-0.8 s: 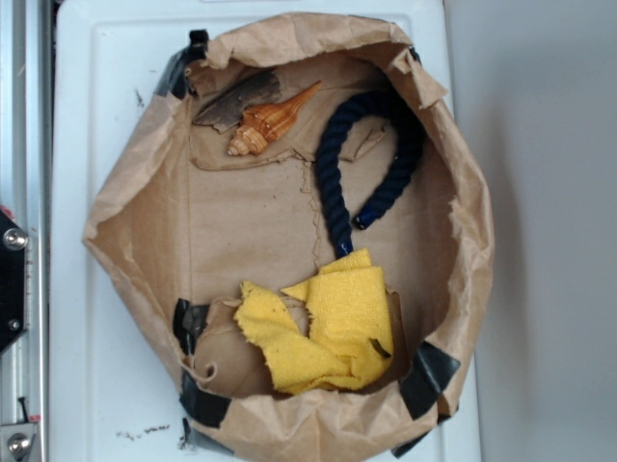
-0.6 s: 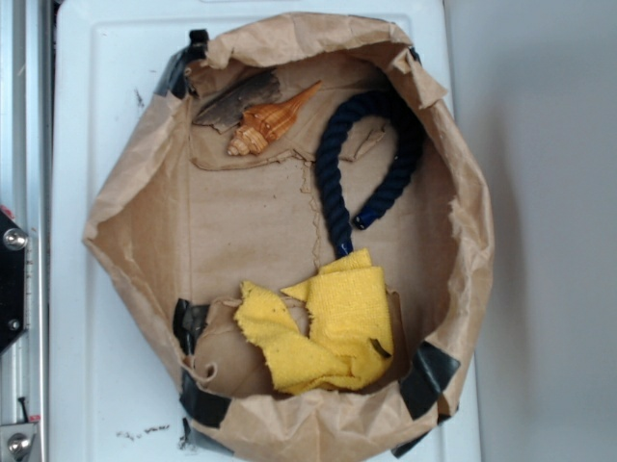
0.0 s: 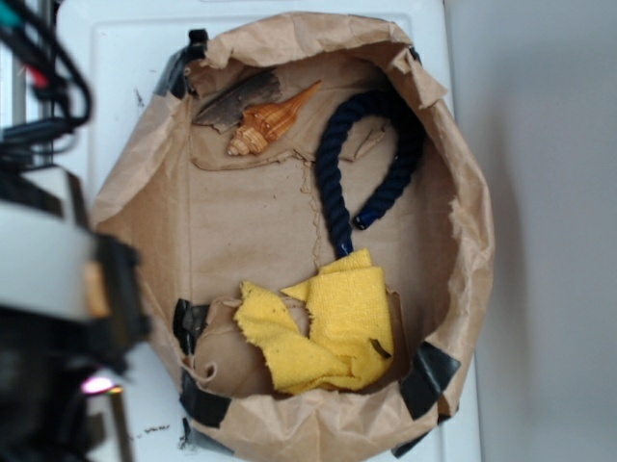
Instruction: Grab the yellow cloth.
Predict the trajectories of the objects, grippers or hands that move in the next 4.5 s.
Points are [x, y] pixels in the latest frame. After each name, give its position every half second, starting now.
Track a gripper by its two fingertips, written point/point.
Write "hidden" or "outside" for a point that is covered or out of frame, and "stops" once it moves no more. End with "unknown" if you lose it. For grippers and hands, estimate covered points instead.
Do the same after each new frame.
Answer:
yellow cloth: [322, 327] [322, 327] [322, 327] [322, 327] [322, 327] [323, 328] [329, 327] [352, 314] [362, 294] [339, 228]
black robot gripper: [29, 332]/[96, 346] [210, 280]/[293, 298] [288, 228]/[374, 247] [290, 218]/[377, 241] [236, 260]/[318, 287] [252, 288]/[330, 322] [289, 301]/[347, 330] [327, 298]/[350, 308] [324, 272]/[348, 279] [299, 208]/[324, 214]

